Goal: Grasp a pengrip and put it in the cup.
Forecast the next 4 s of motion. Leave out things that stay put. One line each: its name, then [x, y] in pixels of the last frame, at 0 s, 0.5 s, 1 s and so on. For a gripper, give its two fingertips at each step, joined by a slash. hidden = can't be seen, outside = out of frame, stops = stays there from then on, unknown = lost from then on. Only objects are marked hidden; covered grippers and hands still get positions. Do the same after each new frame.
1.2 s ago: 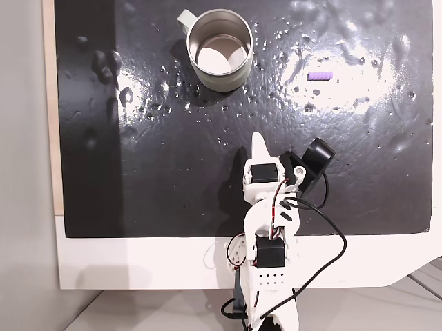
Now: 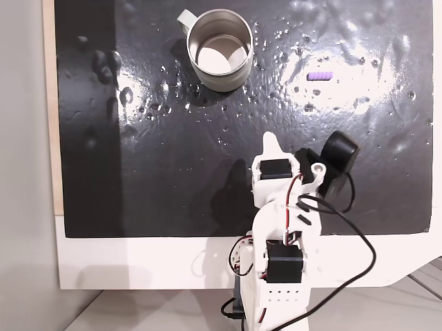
purple pen grip: [320, 76] [320, 76] [320, 76] [320, 76] hidden hidden [326, 87] [317, 62] [289, 54]
gripper: [271, 135]/[271, 135] [311, 113]/[319, 77] [339, 94]/[347, 57] [331, 91]/[334, 60] [315, 94]/[316, 68] [322, 99]/[324, 81] [329, 97]/[329, 96] [338, 65]/[338, 64] [283, 51]/[283, 50]

